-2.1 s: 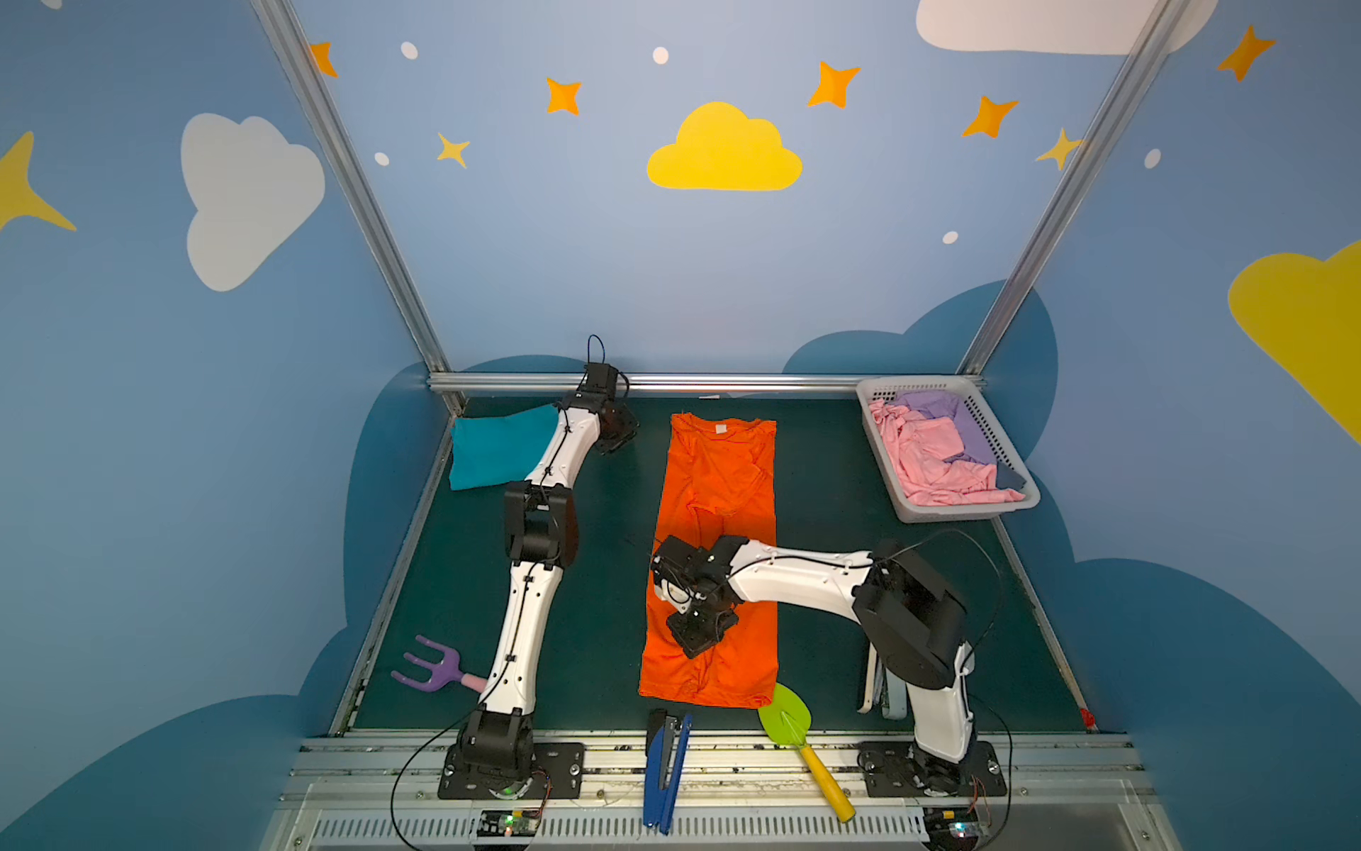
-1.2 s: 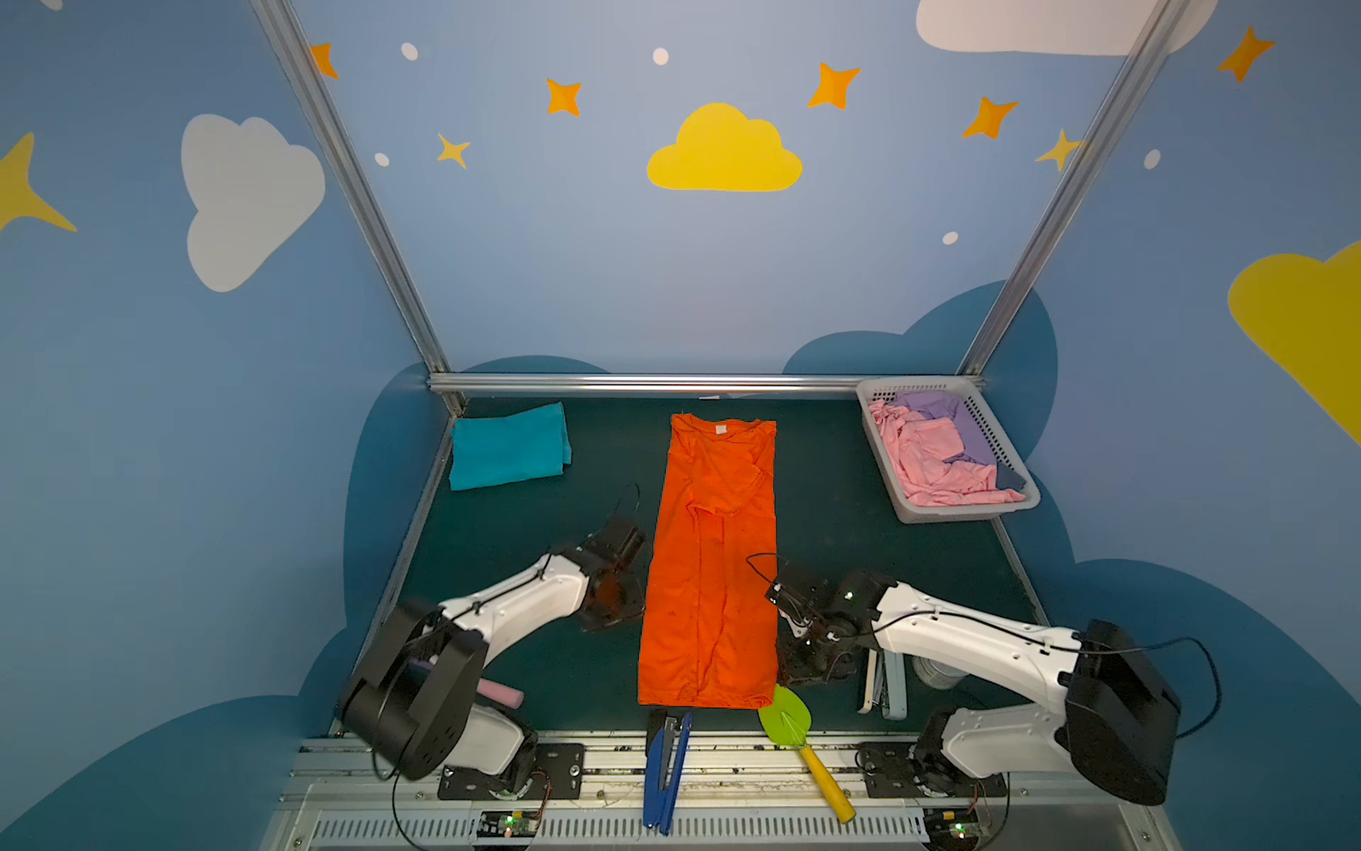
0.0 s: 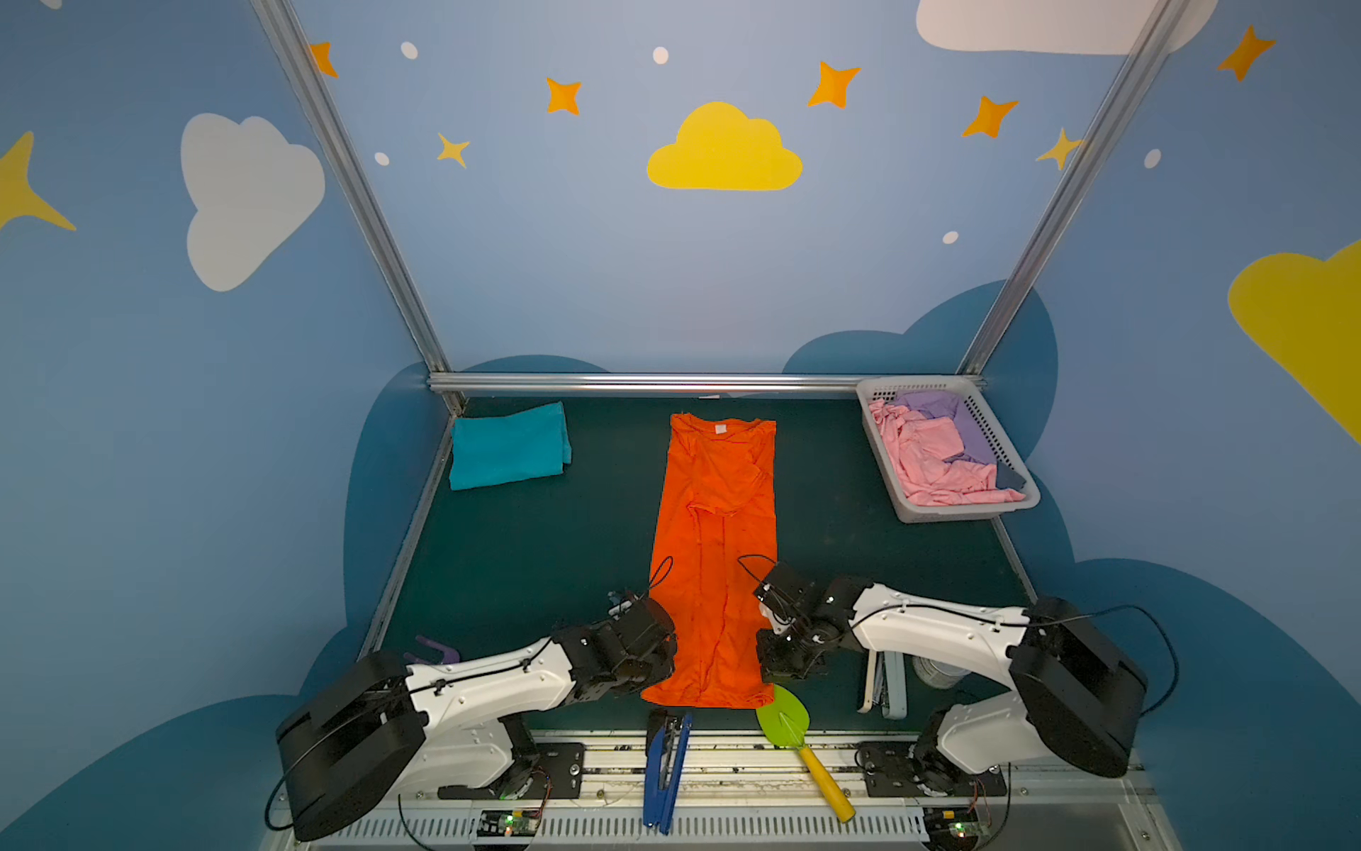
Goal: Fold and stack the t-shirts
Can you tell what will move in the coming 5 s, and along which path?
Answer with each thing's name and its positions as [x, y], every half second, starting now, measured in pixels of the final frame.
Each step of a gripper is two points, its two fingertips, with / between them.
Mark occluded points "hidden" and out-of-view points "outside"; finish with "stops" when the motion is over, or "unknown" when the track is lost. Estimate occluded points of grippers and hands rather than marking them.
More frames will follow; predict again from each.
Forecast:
orange t-shirt: [712, 564] [713, 562] [717, 534] [719, 515] [720, 507] [722, 500] stops
left gripper: [659, 681]/[668, 672] [663, 669]/[669, 663] [663, 610]/[669, 604] [671, 560]/[675, 553] [671, 536]/[678, 526] [658, 514]/[673, 495] [652, 502]/[671, 481] [666, 534]/[685, 520] [674, 543]/[691, 533] [672, 517]/[685, 509] [671, 492]/[680, 485]
right gripper: [763, 679]/[761, 668] [769, 663]/[767, 654] [781, 599]/[779, 593] [774, 548]/[772, 541] [775, 525]/[772, 518] [786, 508]/[778, 497] [797, 500]/[784, 486] [787, 505]/[778, 495] [780, 504]/[774, 495] [778, 492]/[773, 484] [777, 480]/[772, 473]

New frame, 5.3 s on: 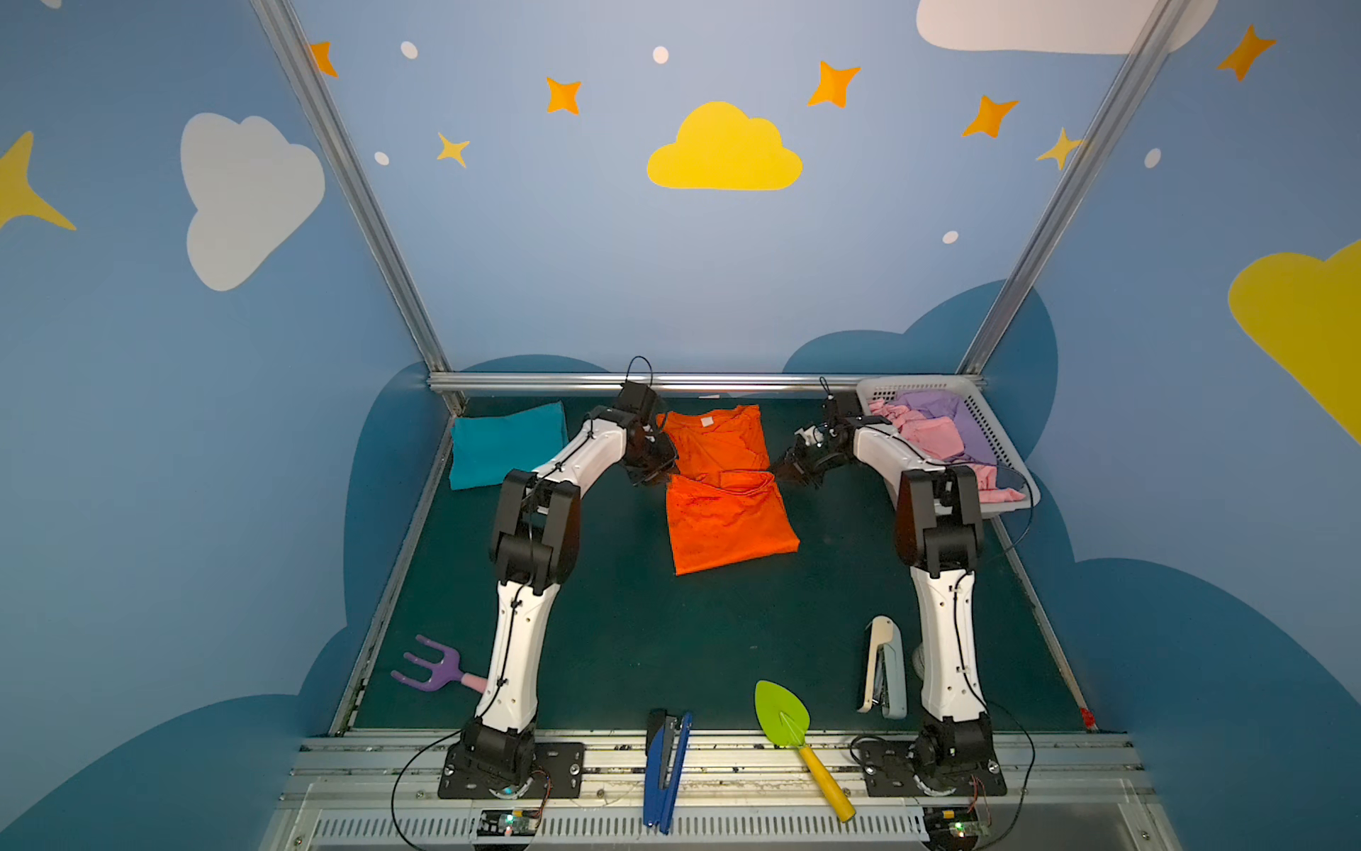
left gripper: [670, 477]/[676, 470] [677, 487]/[690, 477] [685, 480]/[697, 471] [693, 468]/[702, 462] [688, 495]/[698, 488] [719, 510]/[732, 504] [758, 523]/[776, 518] [780, 535]/[800, 530] [786, 545]/[805, 539] [766, 558]/[784, 551] [731, 574]/[747, 566]
right gripper: [776, 472]/[772, 466] [794, 478]/[783, 468] [779, 468]/[770, 460] [757, 455]/[751, 449] [766, 485]/[761, 479] [790, 505]/[782, 497] [818, 523]/[805, 511] [827, 513]/[813, 500] [825, 502]/[812, 489] [822, 525]/[811, 512] [817, 562]/[809, 549]

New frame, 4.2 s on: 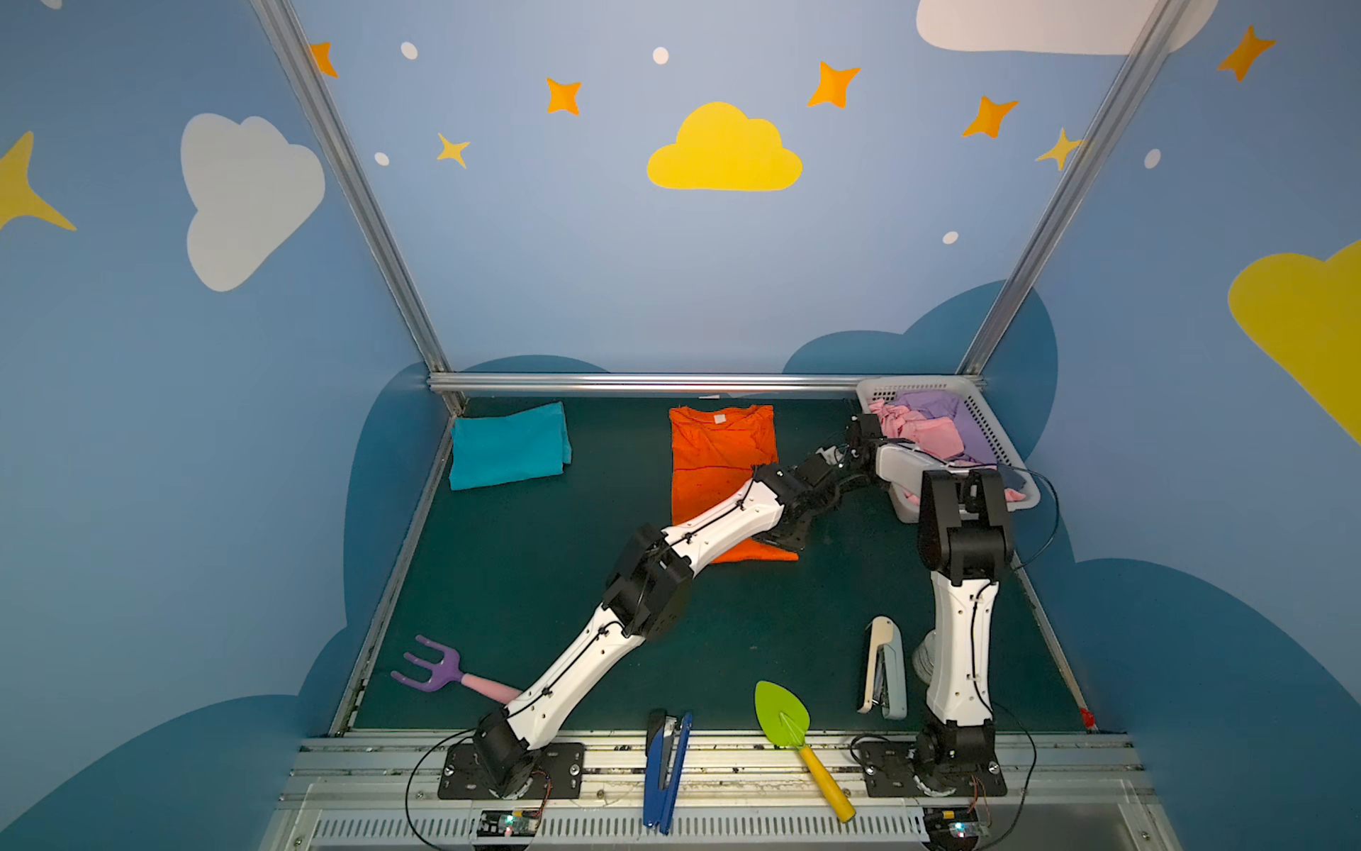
orange t-shirt: [727, 485] [732, 496] [736, 506] [740, 517] [740, 529] [740, 542] [745, 556] stops
left gripper: [787, 549]/[806, 543] [752, 564]/[769, 557] [717, 580]/[732, 572] [683, 596]/[695, 587] [679, 604]/[689, 596] [676, 612]/[683, 605] [673, 595]/[679, 588] [678, 555]/[682, 546] [680, 536]/[685, 528] [682, 517]/[688, 510] [671, 508]/[689, 493]
right gripper: [825, 502]/[812, 489] [820, 540]/[810, 527] [815, 577]/[808, 564] [810, 615]/[806, 602] [814, 618]/[809, 608] [817, 622]/[813, 614] [825, 611]/[822, 602] [823, 579]/[821, 571] [814, 548]/[810, 541] [804, 517]/[800, 510] [809, 505]/[794, 492]

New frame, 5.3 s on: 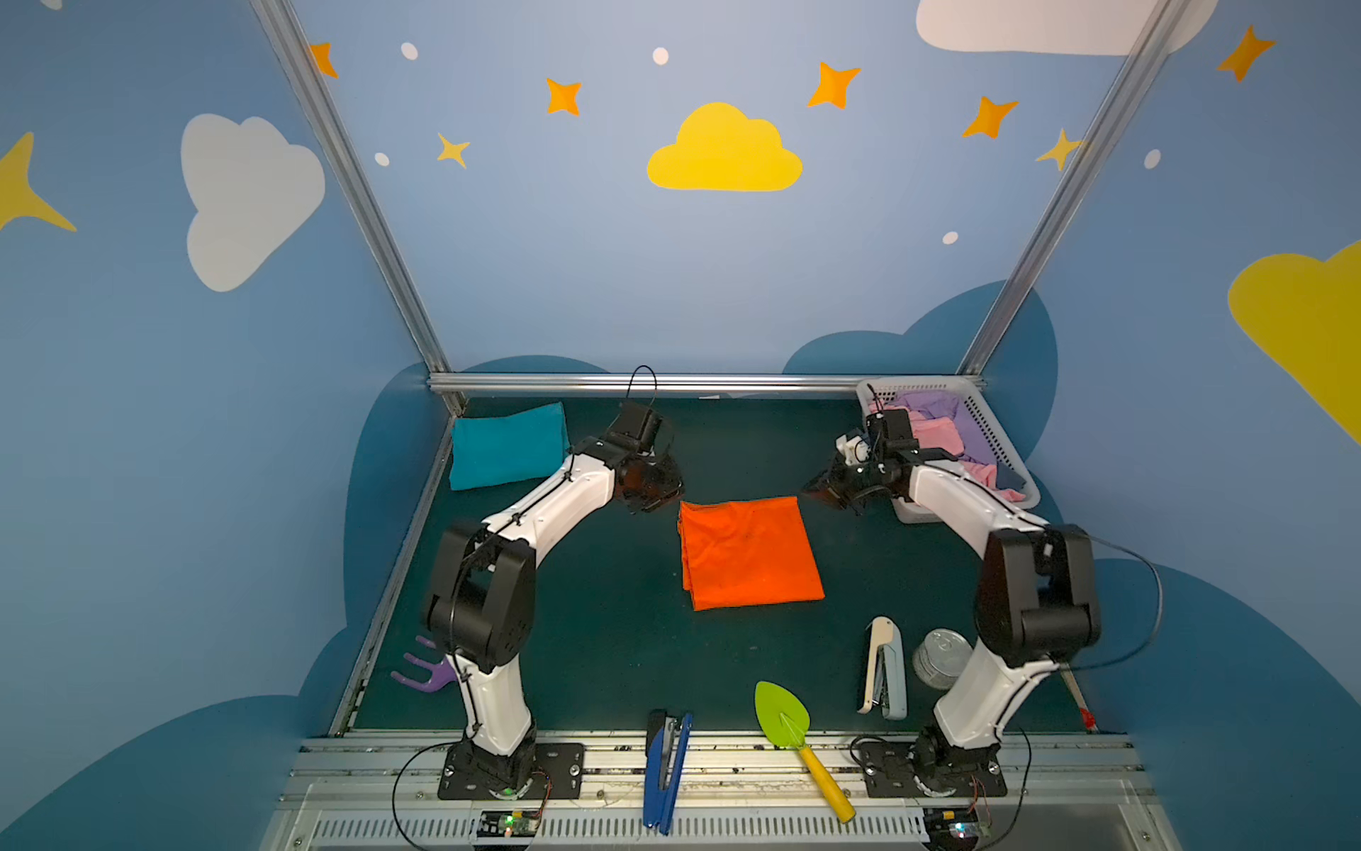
orange t-shirt: [749, 553] [749, 553] [742, 545] [744, 545] [744, 530] [677, 497] [610, 465] [542, 432] [515, 424] [521, 442] [522, 447]
left gripper: [661, 506]/[683, 489] [685, 534]/[698, 523] [672, 523]/[685, 513] [678, 560]/[700, 538] [689, 523]/[698, 515] [631, 482]/[639, 473] [573, 440]/[580, 431] [515, 398]/[521, 389] [481, 391]/[487, 383] [481, 436]/[489, 427] [460, 448]/[471, 436]
right gripper: [821, 504]/[804, 489] [797, 521]/[789, 513] [823, 506]/[806, 491] [836, 517]/[817, 502] [836, 517]/[817, 502] [822, 525]/[803, 512] [807, 533]/[790, 522] [793, 540]/[776, 532] [788, 541]/[771, 532] [785, 544]/[768, 535] [794, 528]/[778, 517]

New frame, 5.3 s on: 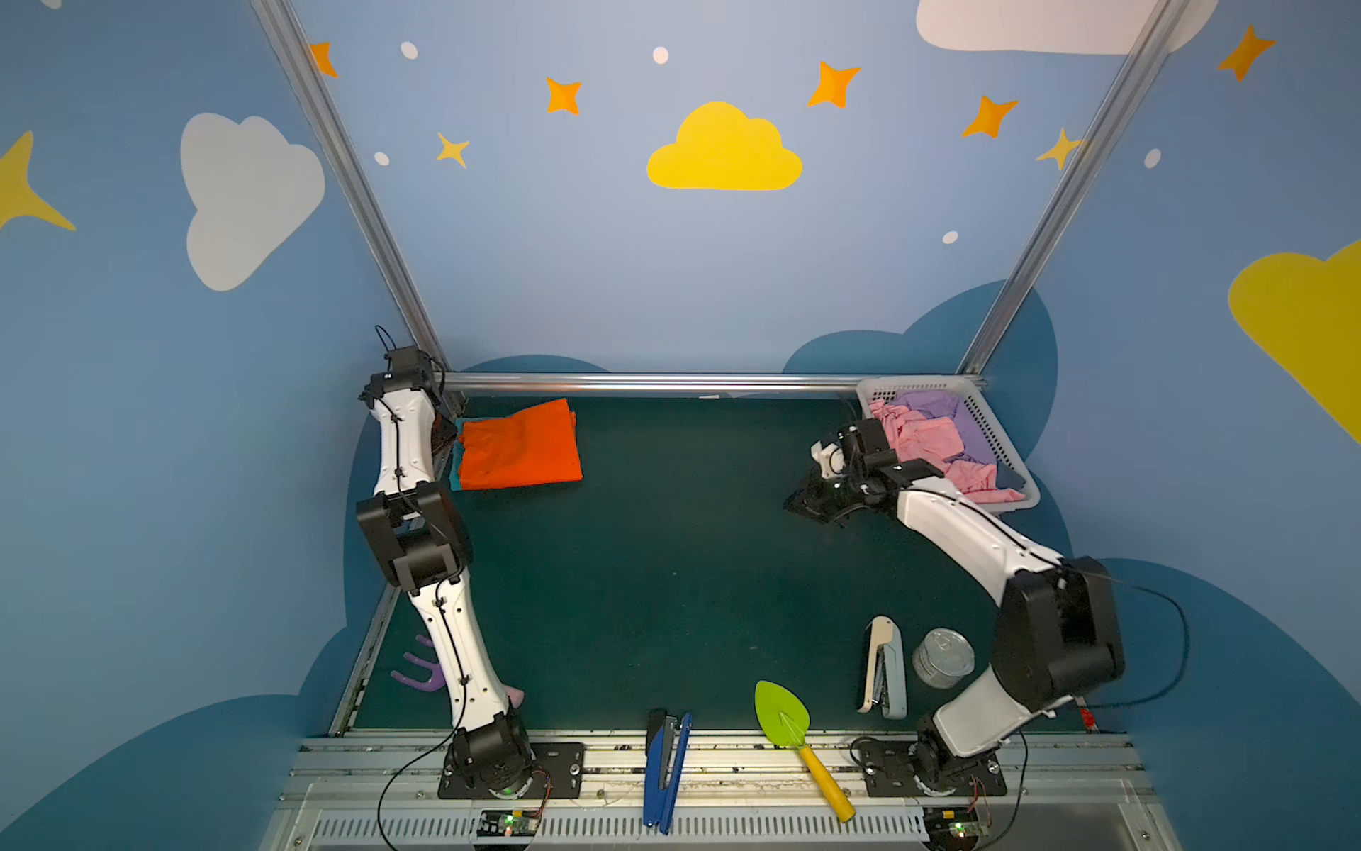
left gripper: [445, 449]/[457, 434] [480, 447]/[503, 428] [553, 451]/[574, 434] [578, 454]/[600, 438] [516, 456]/[534, 439] [464, 484]/[477, 469] [470, 500]/[485, 484] [489, 493]/[513, 476] [464, 533]/[500, 555] [481, 546]/[513, 573] [505, 561]/[532, 592]
right gripper: [800, 517]/[785, 504] [855, 547]/[844, 518] [843, 538]/[830, 513] [826, 535]/[811, 517] [824, 539]/[809, 521] [818, 540]/[802, 523] [822, 540]/[806, 523] [853, 541]/[844, 517] [898, 561]/[914, 531] [899, 572]/[915, 537] [890, 590]/[902, 552]

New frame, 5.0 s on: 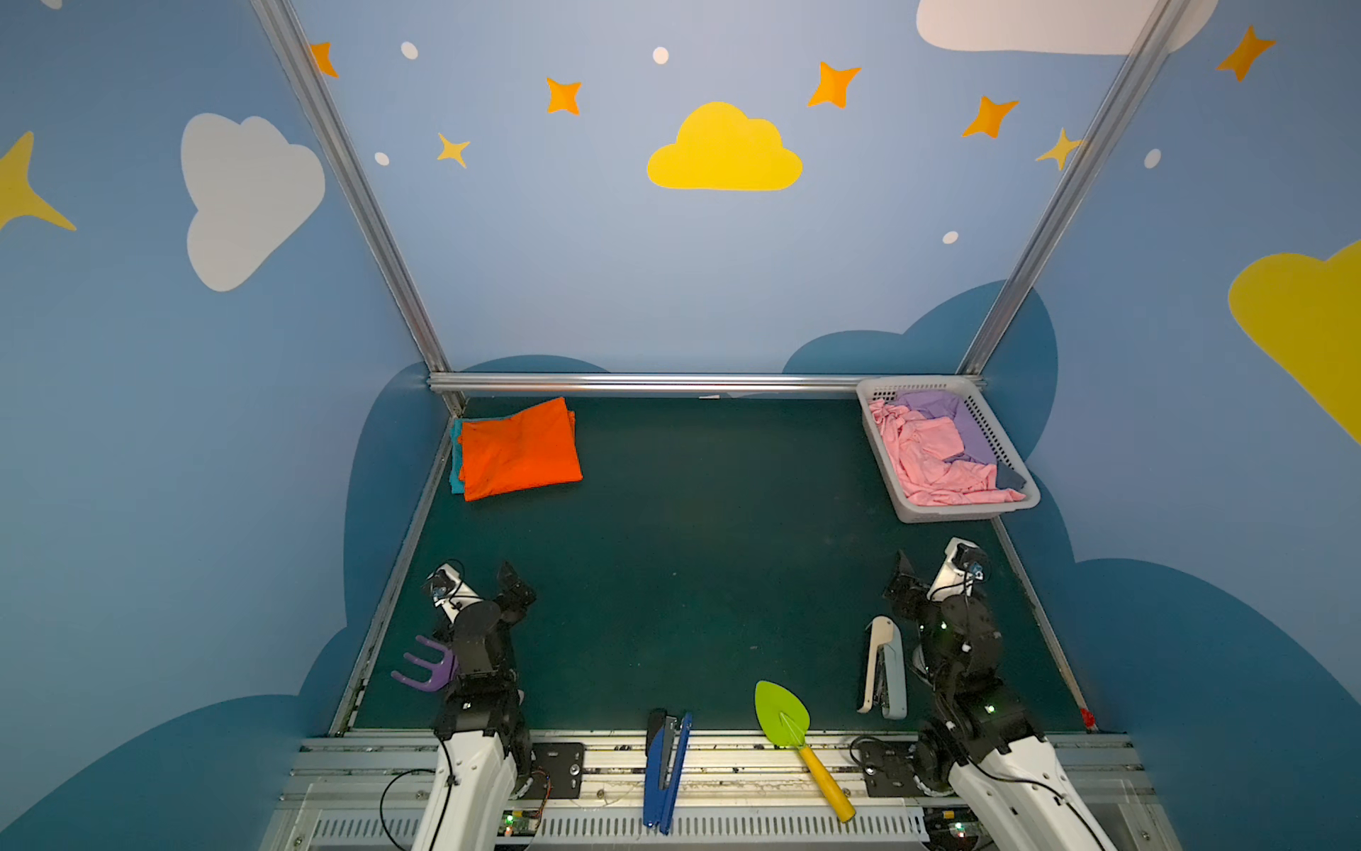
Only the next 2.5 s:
left gripper: [506, 562]/[534, 594] [521, 523]/[540, 547] [539, 520]/[554, 545] [557, 517]/[568, 543] [558, 520]/[569, 548] [559, 525]/[570, 555]
right gripper: [889, 591]/[902, 553] [876, 602]/[885, 572] [875, 567]/[885, 537] [874, 532]/[885, 502] [862, 532]/[867, 502] [857, 543]/[859, 513]

